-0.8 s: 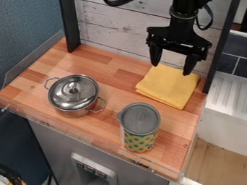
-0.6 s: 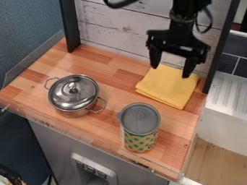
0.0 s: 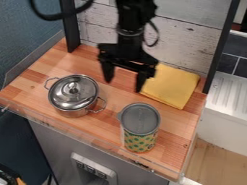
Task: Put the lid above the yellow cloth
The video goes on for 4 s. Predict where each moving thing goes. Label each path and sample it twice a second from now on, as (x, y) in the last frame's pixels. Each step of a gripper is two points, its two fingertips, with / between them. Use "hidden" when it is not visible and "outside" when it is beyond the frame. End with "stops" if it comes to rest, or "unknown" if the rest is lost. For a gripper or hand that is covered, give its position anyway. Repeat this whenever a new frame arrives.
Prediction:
steel pot lid: (73, 92) (73, 92) (73, 92) (73, 92) (73, 93) (104, 72) (146, 64) (168, 73) (168, 83)
black robot gripper: (108, 82)/(137, 92) (69, 84)/(97, 91) (68, 87)/(90, 92) (68, 90)/(83, 93) (67, 93)/(76, 94) (98, 72)/(107, 73) (140, 64)/(149, 65) (162, 71)/(172, 74) (156, 71)/(178, 78)

